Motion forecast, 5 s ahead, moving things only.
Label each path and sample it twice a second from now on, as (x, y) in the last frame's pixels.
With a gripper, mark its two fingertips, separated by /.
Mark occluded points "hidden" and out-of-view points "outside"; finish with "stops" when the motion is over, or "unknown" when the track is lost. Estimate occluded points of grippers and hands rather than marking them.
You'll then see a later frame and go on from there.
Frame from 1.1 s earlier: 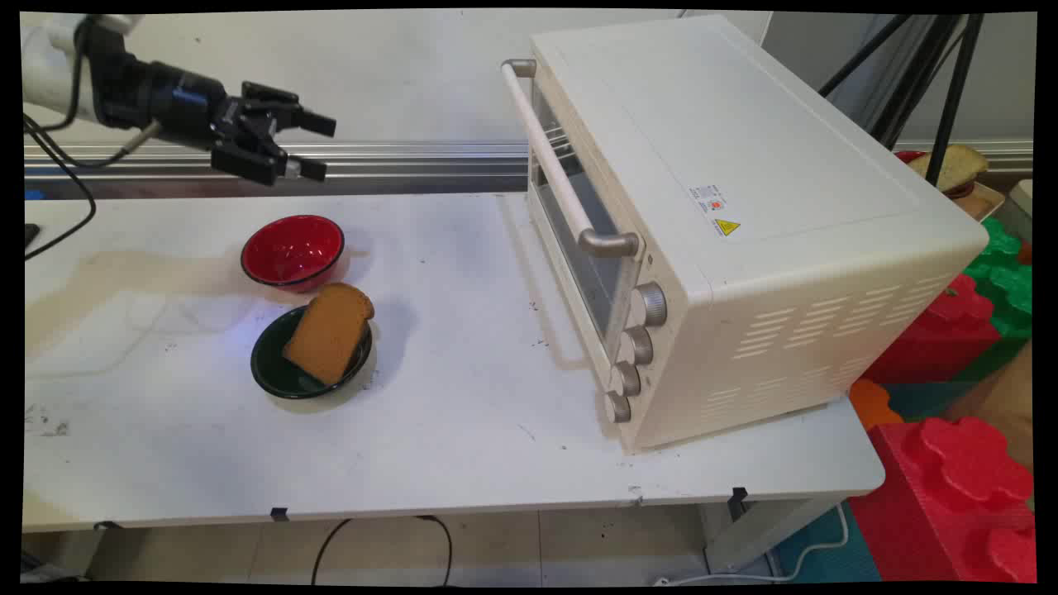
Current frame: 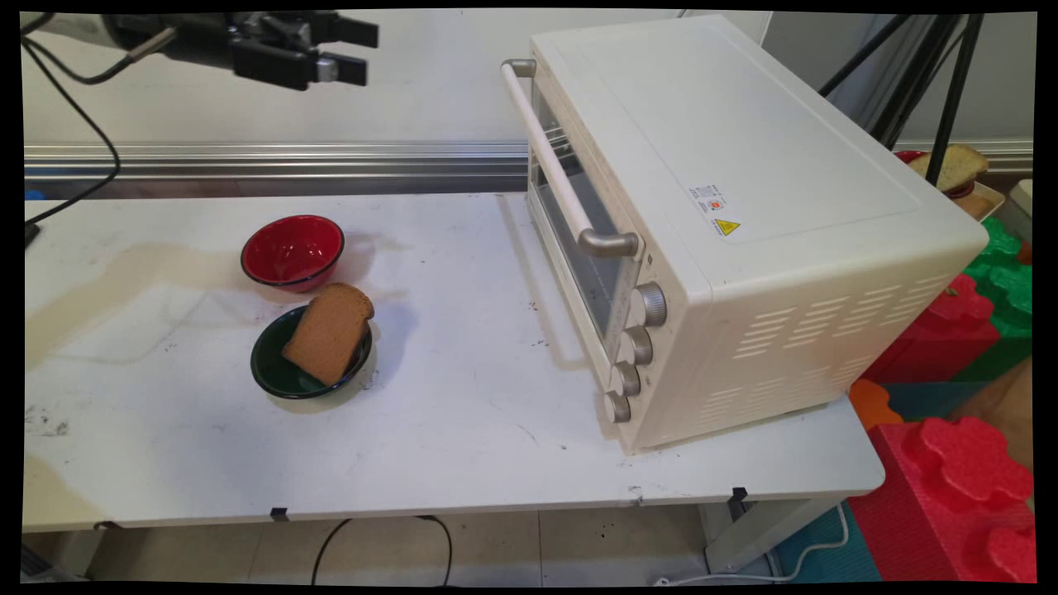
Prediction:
toaster oven glass door: (574, 210) (574, 210) (574, 210) (574, 210) (574, 210) (574, 210) (572, 210) (558, 214) (542, 219) (522, 232) (501, 248)
black robot gripper: (365, 73)/(377, 35) (431, 88)/(436, 48) (498, 104)/(496, 61) (526, 108)/(528, 93) (536, 117)/(539, 106) (548, 126)/(552, 116) (552, 137)/(556, 126) (535, 152)/(540, 141) (514, 168)/(518, 158) (478, 193)/(481, 183) (441, 222)/(444, 211)

